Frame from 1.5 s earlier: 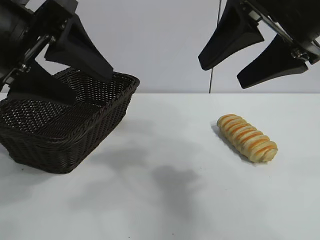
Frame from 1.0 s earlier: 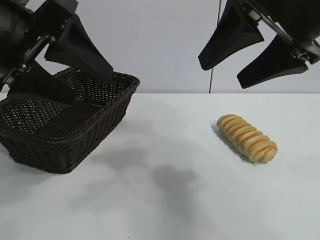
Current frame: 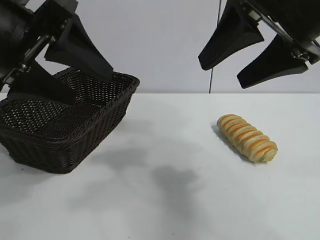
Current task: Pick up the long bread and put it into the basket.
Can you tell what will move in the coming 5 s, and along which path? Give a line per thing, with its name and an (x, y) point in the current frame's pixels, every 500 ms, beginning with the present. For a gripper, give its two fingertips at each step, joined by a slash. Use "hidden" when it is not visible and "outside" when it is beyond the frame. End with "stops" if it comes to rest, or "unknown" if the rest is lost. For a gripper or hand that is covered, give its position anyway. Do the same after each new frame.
dark wicker basket: (66, 119) (66, 119) (66, 119) (66, 119) (66, 119) (66, 119) (66, 119) (81, 120) (96, 103) (112, 105) (121, 123)
left gripper: (74, 103)/(111, 79) (48, 101)/(87, 71) (23, 99)/(63, 64) (2, 103)/(43, 64) (0, 129)/(42, 98) (7, 155)/(51, 122) (14, 159)/(53, 127) (23, 152)/(42, 136) (28, 125)/(38, 120) (33, 112)/(46, 109) (45, 123)/(57, 122)

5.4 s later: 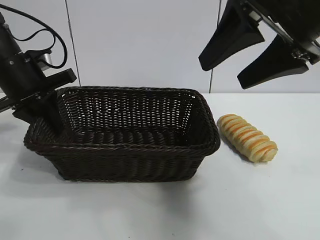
dark wicker basket: (122, 134) (127, 135) (130, 136) stops
left gripper: (49, 134)/(61, 133) (53, 136)/(65, 134) (53, 134)/(69, 131) (42, 117)/(73, 109) (37, 99)/(76, 84) (50, 91)/(87, 69) (68, 97)/(102, 71) (74, 98)/(108, 73) stops
right gripper: (202, 68)/(241, 87) (202, 68)/(241, 87) (202, 68)/(241, 87) (202, 68)/(241, 87) (202, 69)/(241, 88) (203, 70)/(242, 89) (207, 73)/(247, 90) (231, 66)/(273, 76) (251, 69)/(293, 72) (248, 99)/(286, 101) (245, 129)/(278, 130)

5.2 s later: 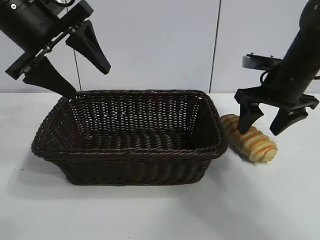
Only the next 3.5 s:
long striped bread: (247, 138) (247, 137) (250, 123) (244, 67) (162, 75) (151, 110) (170, 130) (171, 135)
right gripper: (242, 133)/(274, 134) (240, 140)/(265, 138) (250, 125)/(263, 121) (243, 69)/(258, 67) (162, 79)/(176, 76) (151, 115)/(165, 110) (141, 118)/(175, 118) (180, 79)/(214, 87)

